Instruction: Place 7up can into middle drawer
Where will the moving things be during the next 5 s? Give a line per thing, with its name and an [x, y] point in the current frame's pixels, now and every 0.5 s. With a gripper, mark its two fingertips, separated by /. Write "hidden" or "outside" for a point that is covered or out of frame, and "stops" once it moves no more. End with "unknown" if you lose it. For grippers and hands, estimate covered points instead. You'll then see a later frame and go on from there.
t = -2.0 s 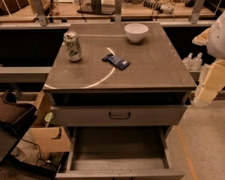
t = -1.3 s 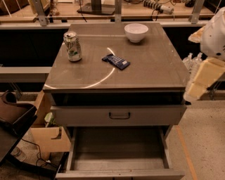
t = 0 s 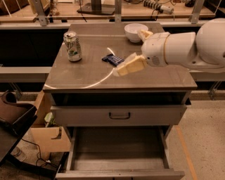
robot gripper with yellow fingers: [115, 73]/[139, 32] [106, 69]/[129, 30] [96, 65]/[119, 28] [87, 62]/[110, 27] [80, 60]/[102, 28] [73, 59]/[95, 29] [67, 58]/[90, 30] [64, 56]/[85, 31] [62, 52]/[79, 33] [61, 49]/[72, 36] [61, 46]/[72, 35]

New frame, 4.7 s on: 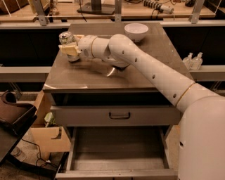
green and silver 7up can: [70, 47] [72, 45] [74, 43] [78, 41] [85, 44] [99, 56] [113, 72] [125, 89] [130, 107] [129, 107] [131, 119]
robot gripper with yellow fingers: [60, 48]/[70, 37] [62, 46]/[73, 34] [64, 43]/[75, 32] [67, 42]/[80, 31] [74, 45]/[88, 33] [87, 57]/[104, 44] [102, 73]/[118, 60] [115, 91]/[130, 78] [122, 108]/[136, 95] [121, 109]/[135, 95] [123, 120]/[136, 107]

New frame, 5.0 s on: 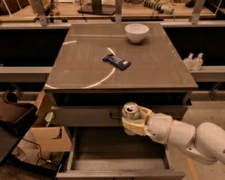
green and silver 7up can: [131, 119] [131, 135] [129, 141] [127, 144] [124, 146] [118, 144] [112, 142] [107, 143] [104, 145] [101, 148] [100, 149]
robot gripper with yellow fingers: [123, 120]/[136, 107] [124, 138]/[136, 124] [123, 145]/[134, 131] [121, 147]/[132, 134] [119, 149]/[129, 137] [113, 148]/[122, 134] [108, 146]/[115, 132] [103, 148]/[110, 133] [100, 151]/[105, 136] [98, 154]/[101, 139] [97, 157]/[100, 142]

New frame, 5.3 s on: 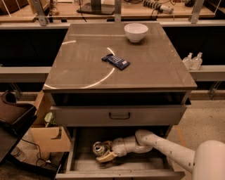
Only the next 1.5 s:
robot gripper with yellow fingers: [97, 159]/[101, 143] [97, 160]/[101, 143] [97, 160]/[101, 142] [101, 166]/[99, 140]

